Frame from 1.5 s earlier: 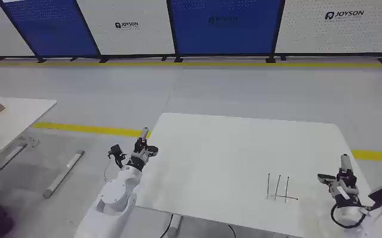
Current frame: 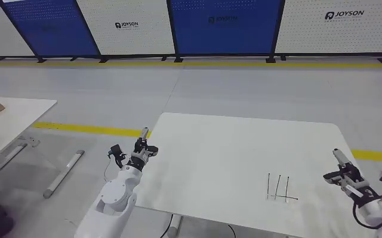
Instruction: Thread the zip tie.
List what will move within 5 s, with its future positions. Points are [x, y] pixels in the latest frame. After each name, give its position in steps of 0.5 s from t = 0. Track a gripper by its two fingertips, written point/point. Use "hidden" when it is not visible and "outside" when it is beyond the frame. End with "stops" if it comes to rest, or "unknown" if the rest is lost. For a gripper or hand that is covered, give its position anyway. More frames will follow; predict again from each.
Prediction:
robot's right gripper: [336, 149]/[328, 173] [316, 161]/[326, 181] [300, 178]/[319, 195] [299, 196]/[308, 203] [304, 200]/[310, 205] [294, 197]/[304, 204] [288, 195]/[298, 204] [292, 193]/[300, 203] [292, 195]/[298, 203] [292, 196]/[297, 202] [294, 200]/[294, 200]

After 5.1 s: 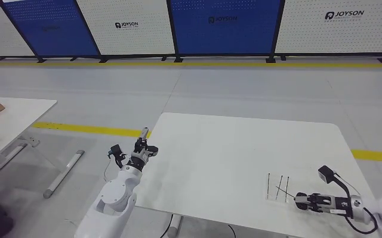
black zip tie: [287, 193] [286, 191] [279, 187] [265, 181] [252, 179] [241, 178] [232, 174] [224, 171] [226, 168] stops
robot's left gripper: [154, 147]/[146, 127] [154, 147]/[146, 127] [154, 147]/[146, 127] [161, 141]/[150, 119] [164, 141]/[158, 119] [187, 153]/[193, 139] [195, 157]/[207, 147] [206, 162]/[221, 154] [216, 171]/[221, 160] [220, 169]/[223, 157] [222, 170]/[225, 160]
robot's right gripper: [294, 200]/[294, 200] [295, 200]/[295, 200] [294, 201]/[294, 201] [265, 189]/[265, 189] [265, 189]/[265, 189] [247, 188]/[247, 188] [240, 181]/[240, 181] [231, 179]/[231, 179] [233, 176]/[233, 176] stops

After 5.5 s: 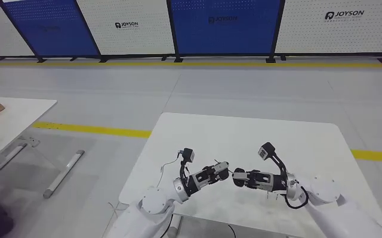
black zip tie: [225, 167] [225, 167] [225, 167] [224, 167] [222, 164] [217, 159] [201, 153] [197, 141] [192, 140] [187, 139] [198, 143]
robot's left gripper: [227, 169]/[227, 163] [228, 168]/[229, 165] [229, 167]/[229, 167] [229, 167]/[229, 167] [221, 159]/[221, 159] [221, 158]/[221, 158] [204, 152]/[204, 152] [201, 139]/[201, 139] [195, 136]/[195, 136] [192, 138]/[191, 138] [203, 140]/[203, 140]
robot's right gripper: [231, 176]/[231, 176] [231, 176]/[231, 176] [231, 176]/[231, 176] [231, 175]/[230, 177] [249, 166]/[239, 179] [250, 167]/[240, 179] [281, 165]/[261, 177] stops

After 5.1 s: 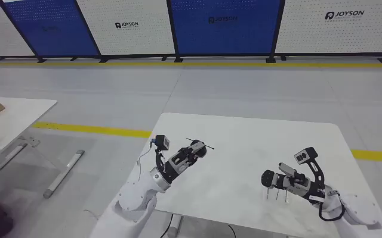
black zip tie: [201, 143] [207, 156] [210, 146] [208, 134] [209, 150] [211, 159] [213, 161] [214, 159] stops
robot's left gripper: [204, 142]/[204, 142] [211, 155]/[211, 155] [214, 145]/[214, 144] [212, 132]/[212, 132] [214, 152]/[214, 152] [215, 160]/[215, 160] [220, 160]/[220, 160] [218, 158]/[218, 158] [217, 155]/[217, 155] stops
robot's right gripper: [281, 165]/[261, 177] [281, 165]/[261, 177] [281, 165]/[261, 177] [281, 165]/[261, 177] [281, 165]/[261, 177] [281, 165]/[261, 177] [281, 165]/[261, 177] [281, 165]/[261, 177] [278, 165]/[260, 177] [268, 172]/[275, 182] [264, 178]/[277, 186]

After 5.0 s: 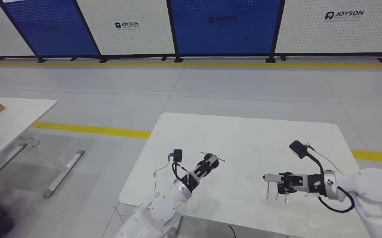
robot's right gripper: [264, 178]/[277, 186] [273, 173]/[300, 179] [273, 175]/[304, 180] [257, 175]/[285, 179] [259, 178]/[282, 184] [265, 180]/[289, 186] [263, 176]/[291, 183] [263, 177]/[292, 182] [267, 181]/[299, 185] [264, 183]/[293, 186] [268, 181]/[286, 185]

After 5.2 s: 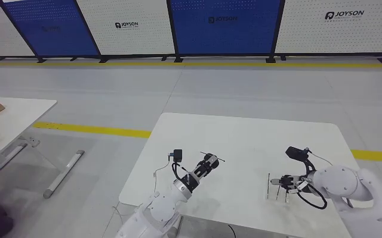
robot's right gripper: [270, 182]/[288, 186] [277, 182]/[294, 185] [271, 181]/[288, 184] [262, 182]/[295, 186] [273, 183]/[311, 186] [274, 184]/[314, 185] [274, 190]/[312, 185] [272, 190]/[308, 185] [267, 184]/[300, 180] [268, 183]/[290, 183] [272, 187]/[290, 188]

